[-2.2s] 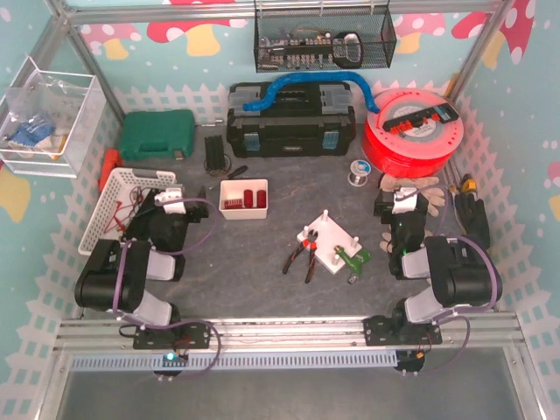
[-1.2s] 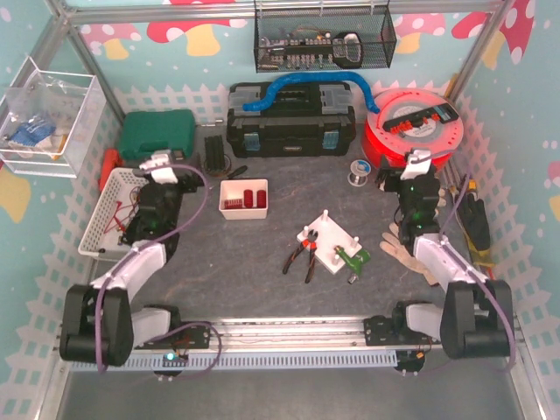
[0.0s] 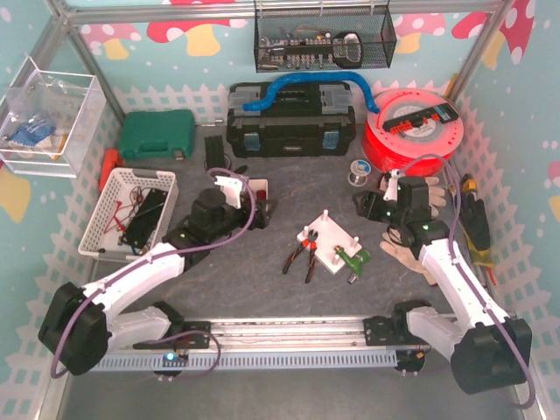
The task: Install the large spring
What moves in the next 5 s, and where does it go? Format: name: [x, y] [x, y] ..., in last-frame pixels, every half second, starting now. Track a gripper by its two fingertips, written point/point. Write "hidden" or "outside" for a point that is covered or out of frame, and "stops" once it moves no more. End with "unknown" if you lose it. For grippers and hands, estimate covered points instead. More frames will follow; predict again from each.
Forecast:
green hose spray nozzle: [353, 262] [353, 262] [354, 263] [355, 262] [355, 260] [354, 254] [359, 227] [370, 201] [375, 198] hidden hidden
robot's left gripper: [250, 196]/[276, 202] [246, 207]/[273, 216] [245, 203]/[272, 212] [244, 202]/[271, 211] [243, 201]/[270, 210] [242, 200]/[270, 209] [244, 201]/[272, 211] [248, 203]/[273, 213] [253, 207]/[275, 217] [255, 209]/[275, 216] [274, 244]/[284, 248]
robot's right gripper: [355, 196]/[375, 200] [344, 238]/[362, 244] [351, 268]/[366, 275] [351, 270]/[363, 276] [353, 268]/[363, 273] [355, 264]/[362, 267] [360, 236]/[368, 239] [381, 198]/[388, 200] [375, 208]/[382, 210] [373, 198]/[393, 205] [352, 187]/[380, 189]

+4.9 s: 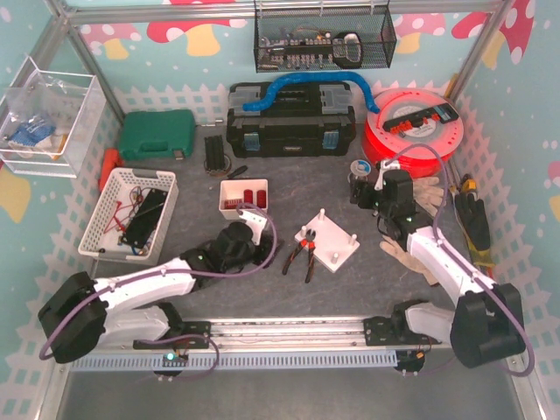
red and black pliers: [303, 254] [303, 254] [303, 254] [304, 254] [304, 255] [300, 236] [227, 218] [197, 242] [203, 250] stops
robot's left gripper: [272, 238]/[283, 243] [284, 257]/[294, 262] [288, 255]/[298, 260] [290, 256]/[298, 261] [294, 258]/[298, 260] [289, 239]/[294, 241] [218, 225]/[223, 224] [195, 251]/[199, 247] [201, 257]/[205, 254] [195, 252]/[207, 240] [208, 190]/[227, 186]
robot's right gripper: [352, 182]/[379, 185] [363, 193]/[390, 197] [365, 194]/[392, 198] [366, 194]/[393, 199] [366, 194]/[393, 198] [366, 193]/[393, 198] [366, 193]/[393, 198] [365, 194]/[392, 199] [365, 194]/[392, 199] [357, 195]/[383, 199] [323, 202]/[350, 198]

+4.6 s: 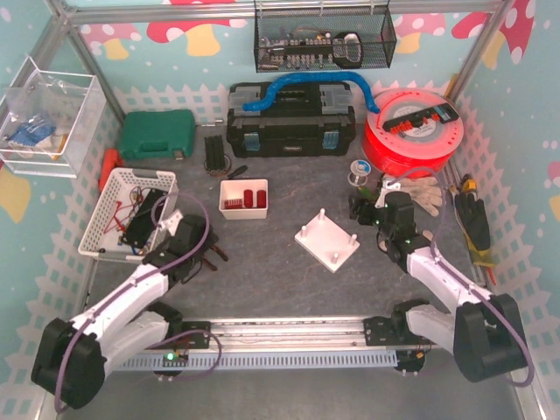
large red spring: [248, 199] [248, 199] [248, 199] [248, 199] hidden hidden [275, 189] [279, 207] [284, 220] [289, 219] [303, 210]
robot's left gripper: [195, 239]/[210, 226] [219, 187]/[236, 185] [244, 182]/[256, 182] [243, 192]/[255, 192] [243, 198]/[254, 199] [244, 197]/[253, 198] [259, 177]/[268, 179] [279, 217]/[286, 224] [285, 216]/[291, 225] [285, 217]/[292, 226] [256, 197]/[285, 216]
robot's right gripper: [350, 196]/[376, 199] [321, 201]/[348, 197] [323, 197]/[351, 193] [323, 198]/[351, 194] [323, 198]/[351, 194] [325, 199]/[353, 195] [322, 194]/[350, 191] [305, 199]/[321, 192] [286, 222]/[295, 215] [281, 219]/[285, 216] [298, 203]/[305, 201]

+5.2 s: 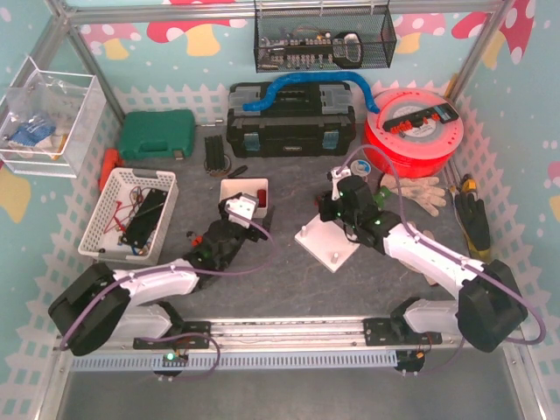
large red spring: [322, 202] hidden hidden hidden [319, 214] stops
robot's left gripper: [242, 194]/[274, 208] [233, 193]/[264, 204] [233, 193]/[265, 204] [234, 194]/[265, 204] [234, 194]/[265, 204] [230, 178]/[257, 180] [242, 184]/[254, 184] [251, 191]/[261, 192] [253, 197]/[264, 197] [248, 196]/[259, 197] [249, 195]/[259, 195]
robot's right gripper: [316, 196]/[325, 194] [320, 196]/[328, 195] [318, 202]/[327, 200] [316, 206]/[324, 205] [309, 205]/[328, 201] [322, 185]/[355, 181] [331, 191]/[364, 190] stops

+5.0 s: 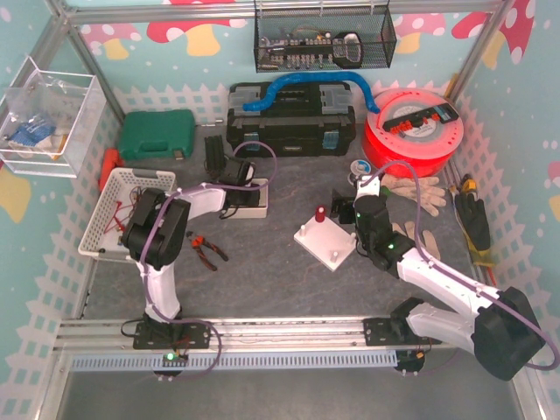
large red spring: hidden hidden [259, 184] [272, 202] [277, 212] [280, 213] [285, 211] [301, 206] hidden hidden hidden
robot's left gripper: [249, 195]/[258, 195] [249, 193]/[257, 193] [252, 175]/[261, 176] [270, 197]/[278, 204] [279, 206]/[286, 215] [280, 206]/[287, 216] [277, 202]/[288, 218] [253, 190]/[281, 212] [249, 193]/[278, 214] stops
robot's right gripper: [334, 191]/[367, 190] [335, 190]/[368, 189] [324, 188]/[356, 185] [299, 183]/[322, 175] [280, 205]/[291, 197] [276, 210]/[284, 202] [278, 210]/[282, 206] [319, 200]/[327, 199] [350, 220]/[359, 220] [351, 223]/[359, 224] [347, 229]/[356, 230]

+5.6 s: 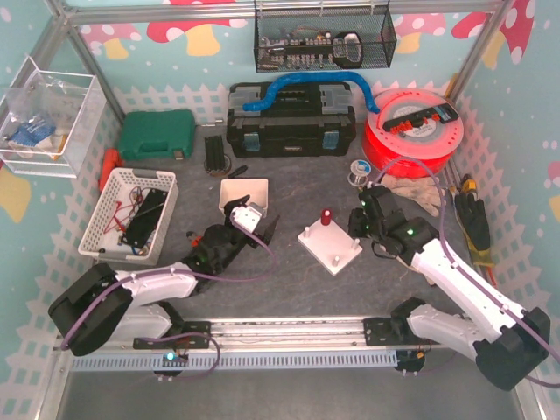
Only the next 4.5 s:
robot's left gripper: [250, 197]/[279, 217] [249, 196]/[278, 216] [249, 196]/[278, 216] [249, 196]/[278, 215] [248, 195]/[277, 215] [247, 194]/[277, 214] [239, 187]/[270, 198] [220, 175]/[244, 174] [237, 170]/[256, 170] [237, 174]/[254, 174]
robot's right gripper: [352, 217]/[361, 218] [354, 230]/[363, 231] [352, 230]/[360, 231] [356, 230]/[365, 230] [358, 234]/[367, 235] [355, 239]/[363, 240] [347, 237]/[362, 239] [341, 206]/[371, 209] [342, 194]/[374, 197] [338, 207]/[369, 207]

